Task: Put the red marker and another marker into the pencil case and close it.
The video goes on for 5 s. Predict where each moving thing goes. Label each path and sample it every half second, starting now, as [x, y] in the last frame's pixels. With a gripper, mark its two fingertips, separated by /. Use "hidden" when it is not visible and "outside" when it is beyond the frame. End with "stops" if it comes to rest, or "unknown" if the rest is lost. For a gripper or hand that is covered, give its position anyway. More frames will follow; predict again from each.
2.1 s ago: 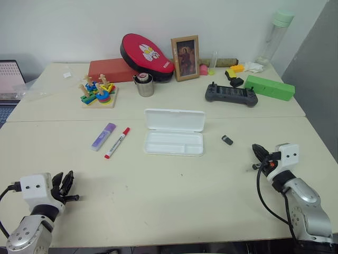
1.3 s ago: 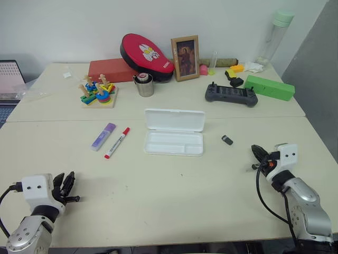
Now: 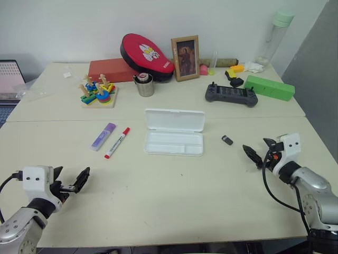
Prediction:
white plastic pencil case: [174, 132] [174, 132] [174, 132] [174, 132] [175, 133] [174, 136] [175, 148] [174, 156] [175, 162] stops
left gripper: [63, 167]/[89, 167] [85, 153]/[107, 165] [97, 156]/[116, 173] [101, 158]/[119, 177] [102, 159]/[121, 178] [103, 159]/[122, 177] [106, 159]/[124, 178] [106, 160]/[123, 179] [103, 156]/[121, 175] [97, 143]/[117, 159] [106, 135]/[127, 147]
right gripper: [263, 139]/[243, 145] [232, 130]/[221, 147] [209, 141]/[203, 161] [195, 149]/[193, 168] [191, 155]/[190, 163] [190, 157]/[190, 162] [194, 171]/[194, 176] [196, 177]/[196, 186] [195, 169]/[200, 190] [193, 149]/[196, 171] [190, 136]/[192, 158]

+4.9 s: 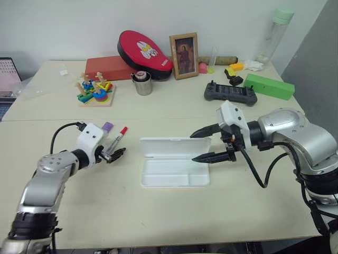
red and white marker: [116, 143] [116, 143] [116, 143] [120, 145] [117, 147] [125, 151] [144, 157] [162, 162] [174, 166] [175, 161] [176, 164]
left gripper: [105, 135]/[126, 148] [110, 134]/[130, 144] [112, 134]/[132, 144] [120, 139]/[128, 143] [118, 141]/[124, 144] [127, 146]/[131, 151] [147, 153]/[149, 160] [165, 159]/[167, 167] [178, 162]/[180, 169] [181, 156]/[182, 167] [173, 142]/[178, 169]
right gripper: [190, 137]/[192, 159] [190, 130]/[191, 153] [183, 120]/[182, 142] [185, 121]/[183, 142] [186, 121]/[184, 143] [188, 121]/[186, 143] [189, 121]/[187, 143] [192, 121]/[191, 143] stops

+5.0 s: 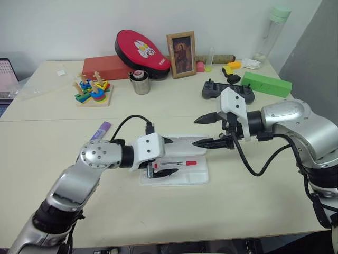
purple highlighter: [102, 136] [102, 136] [102, 136] [102, 136] [99, 134] [96, 134] [98, 125] [113, 120] [140, 147] [163, 166] [166, 179]
left gripper: [173, 142]/[178, 169] [121, 122]/[138, 141] [102, 122]/[122, 134] [94, 127]/[114, 135] [95, 130]/[109, 132] [92, 131]/[103, 132] [96, 122]/[107, 125] [113, 116]/[122, 123] [143, 141]/[148, 151] [168, 161]/[170, 173] [170, 173]/[171, 185]
right gripper: [194, 122]/[192, 143] [187, 122]/[186, 144] [184, 122]/[183, 144] [185, 121]/[184, 143] [185, 121]/[184, 143] [185, 121]/[184, 143] [186, 121]/[184, 143] [187, 122]/[186, 144] [191, 124]/[190, 146] [193, 125]/[193, 148] [194, 128]/[194, 149]

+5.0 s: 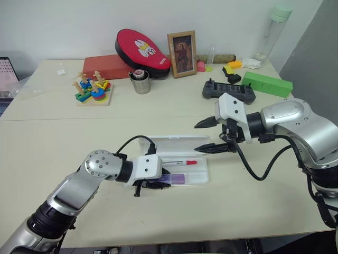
small black and grey eraser: hidden hidden hidden hidden [224, 138] [224, 138] [224, 138] [225, 137] [223, 144] [215, 158] [196, 171]
left gripper: [170, 173]/[171, 185] [173, 171]/[174, 183] [171, 154]/[172, 174] [166, 133]/[169, 161] [165, 117]/[169, 151] [168, 116]/[172, 146] [170, 114]/[174, 142] [171, 114]/[175, 142] [172, 113]/[177, 142] [174, 111]/[180, 141] [167, 107]/[174, 136]
right gripper: [194, 128]/[194, 149] [194, 128]/[194, 149] [202, 126]/[201, 147] [210, 124]/[209, 144] [219, 124]/[217, 142] [222, 129]/[218, 143] [224, 133]/[218, 144] [224, 134]/[221, 139] [223, 141]/[221, 146] [214, 154]/[213, 161] [194, 168]/[194, 175]

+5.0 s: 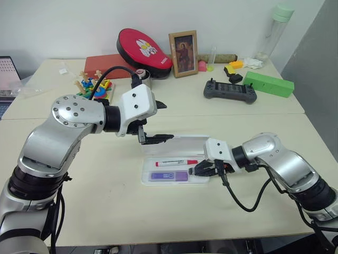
white plastic pencil case: [175, 160] [175, 160] [175, 160] [175, 160] [175, 160] [175, 161] [174, 165] [174, 169] stops
left gripper: [167, 107]/[174, 136] [165, 106]/[173, 134] [162, 100]/[171, 129] [134, 111]/[144, 140] [114, 125]/[126, 152] [109, 128]/[122, 155] [107, 124]/[120, 151] [116, 133]/[127, 161] [117, 140]/[128, 168] [119, 147]/[128, 175] [116, 146]/[126, 172]
right gripper: [194, 168]/[194, 175] [194, 160]/[196, 182] [197, 152]/[200, 180] [213, 151]/[215, 162] [208, 129]/[208, 131] [190, 133]/[190, 135] [189, 142]/[189, 144] [183, 148]/[183, 150] [179, 156]/[179, 158] [175, 165]/[175, 167] [176, 162]/[177, 164]

